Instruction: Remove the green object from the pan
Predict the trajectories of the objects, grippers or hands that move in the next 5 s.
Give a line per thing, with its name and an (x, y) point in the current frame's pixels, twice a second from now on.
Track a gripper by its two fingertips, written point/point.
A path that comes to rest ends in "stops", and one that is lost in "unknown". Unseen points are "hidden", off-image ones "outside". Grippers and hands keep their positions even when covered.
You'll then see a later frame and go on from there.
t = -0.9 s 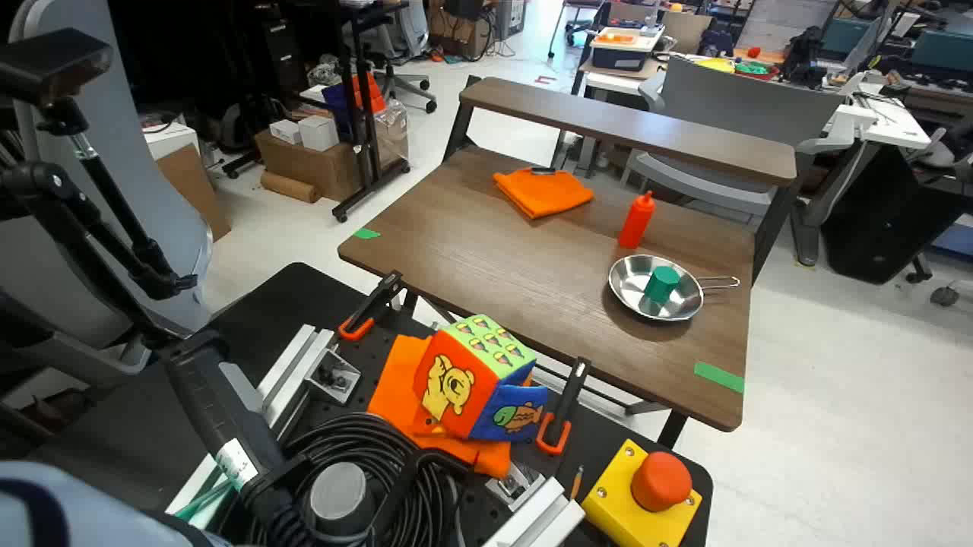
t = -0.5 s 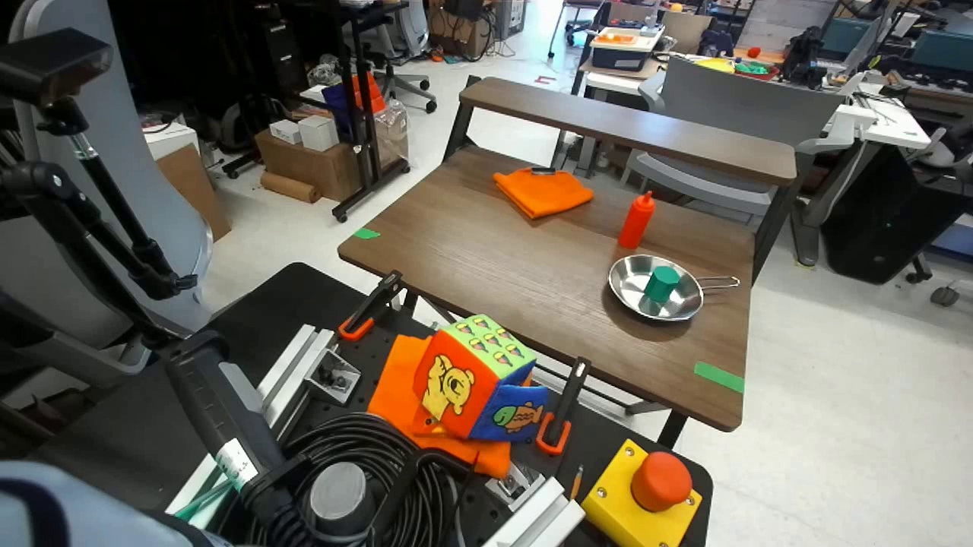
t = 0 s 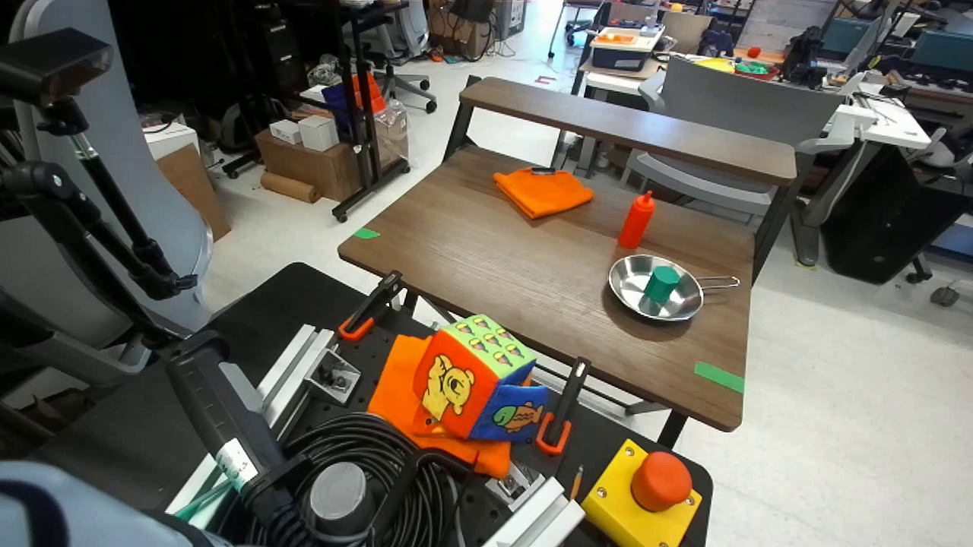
green cylinder: (661, 284) (661, 284) (661, 284) (661, 284) (661, 284) (661, 284) (662, 277) (662, 270) (645, 261) (579, 248) (532, 256)
gripper: (474, 18)/outside (619, 87)/(539, 32) (670, 167)/(620, 113) (674, 233)/(631, 188) (691, 282)/(642, 246) (700, 296)/(649, 265) (690, 294)/(644, 268) (674, 290)/(650, 276) (673, 261)/(647, 249) (592, 229)/(566, 218) (544, 265)/(519, 254)

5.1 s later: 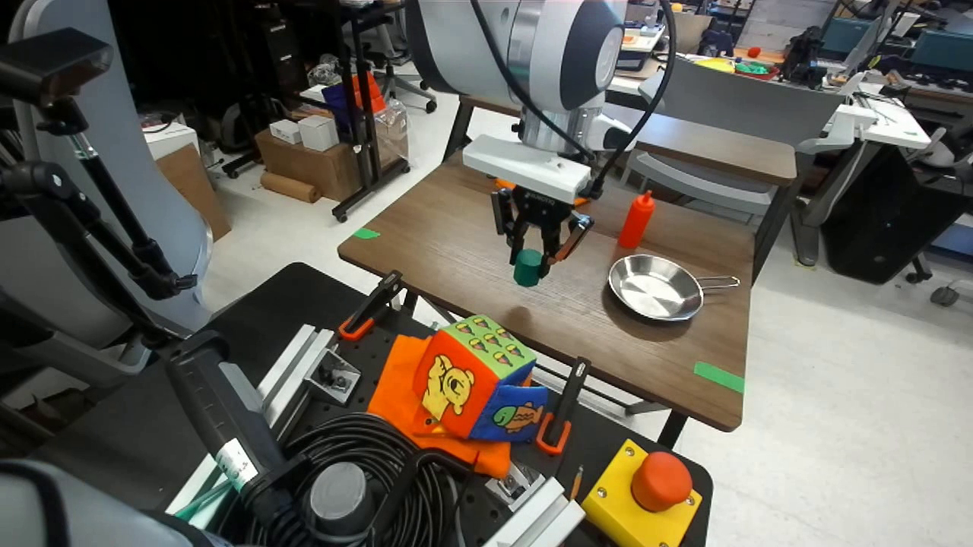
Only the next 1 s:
green cylinder: (528, 267) (532, 292) (534, 292)
gripper: (542, 275)/(517, 264) (546, 298)/(522, 287) (559, 287)/(512, 268)

